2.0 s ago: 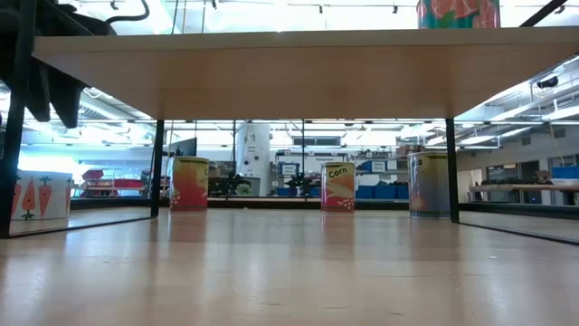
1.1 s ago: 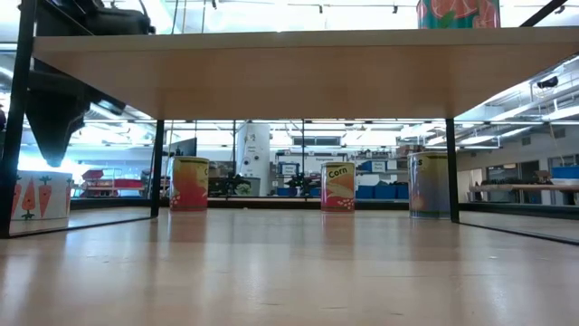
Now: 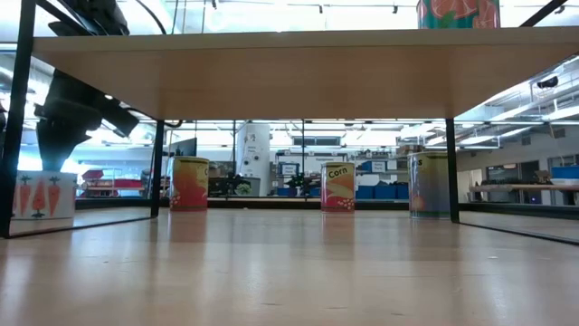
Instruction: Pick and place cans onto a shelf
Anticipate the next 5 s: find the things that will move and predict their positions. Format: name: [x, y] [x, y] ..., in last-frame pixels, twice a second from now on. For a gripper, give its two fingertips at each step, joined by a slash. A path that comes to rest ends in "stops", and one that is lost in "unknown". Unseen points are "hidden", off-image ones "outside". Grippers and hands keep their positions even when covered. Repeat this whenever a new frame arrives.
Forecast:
white carrot can: [44, 196] [44, 163] hidden hidden [251, 0] [266, 7] [285, 17] [304, 27] [312, 31] stops
left gripper: [50, 185]/[53, 182] [48, 152]/[52, 149] outside outside outside outside outside outside outside outside outside

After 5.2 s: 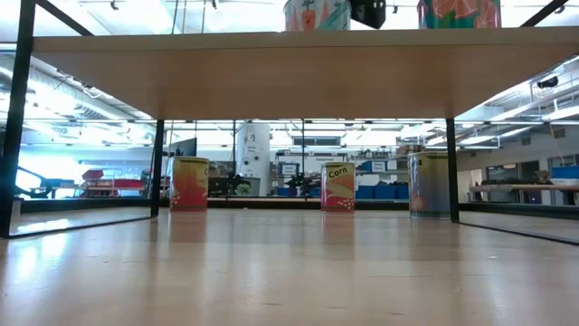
white carrot can: [318, 25] [336, 25] [355, 25] [364, 15] [368, 11] stops
small corn can: [337, 187] [337, 187] [337, 187] [337, 187] [337, 187] [337, 187] [337, 187] [337, 187] [337, 187] [327, 162] [282, 61]
left gripper: outside outside outside outside outside outside [122, 35]/[145, 19] [126, 40]/[145, 31] [132, 41]/[149, 33] [134, 29]/[149, 14] [130, 23]/[143, 5]
right gripper: [328, 13]/[340, 13] [347, 13]/[358, 13] [365, 13]/[376, 13] [375, 3]/[386, 3] outside outside [338, 142]/[344, 132] [331, 159]/[330, 156] [332, 172]/[339, 172] [323, 155]/[331, 152] [279, 51]/[298, 59]

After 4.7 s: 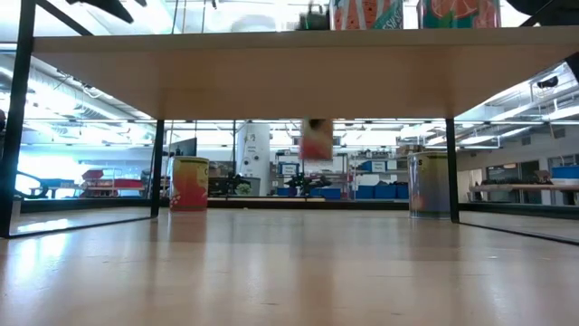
small corn can: [317, 137] [260, 10] [272, 27] [281, 40] stops
red and yellow can: [189, 184] [189, 184] [189, 184] [189, 184] [189, 184] [189, 184] [189, 184] [189, 184] [187, 180] [180, 101] [179, 27]
left gripper: [132, 23]/[146, 6] [128, 24]/[141, 5] outside outside outside [174, 58]/[188, 45] [168, 144]/[193, 134] [171, 168]/[191, 163] [176, 161]/[186, 159] [169, 81]/[177, 79] outside
right gripper: [314, 129]/[321, 127] [255, 0]/[283, 14] [253, 17]/[295, 30] [255, 24]/[304, 35] [271, 1]/[305, 5] outside outside outside outside outside outside

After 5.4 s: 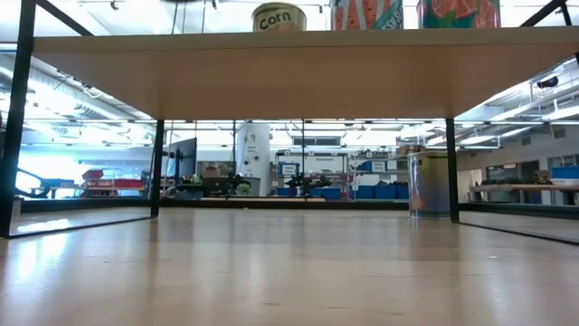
red and yellow can: [182, 0] [194, 3] [168, 3] [160, 3] [161, 3] [190, 3] [252, 5] [263, 5] stops

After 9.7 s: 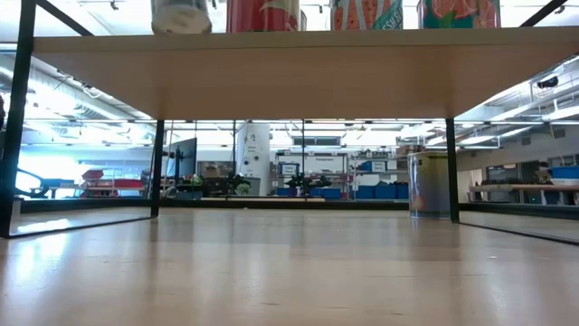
peaches can: [180, 5] [182, 17] [185, 27] [189, 32] [192, 38] stops
yellow and blue can: [432, 185] [432, 185] [432, 185] [432, 185] [432, 185] [432, 185] [432, 185] [427, 185] [415, 184] [404, 184] [362, 184]
left gripper: outside outside [177, 21]/[215, 10] [186, 19]/[216, 15] [196, 16]/[218, 20] [208, 17]/[222, 23] [216, 18]/[226, 24] outside outside outside outside
right gripper: outside outside outside outside outside outside outside [392, 82]/[414, 82] [394, 116]/[410, 116] [397, 151]/[405, 151] [360, 167]/[365, 167]

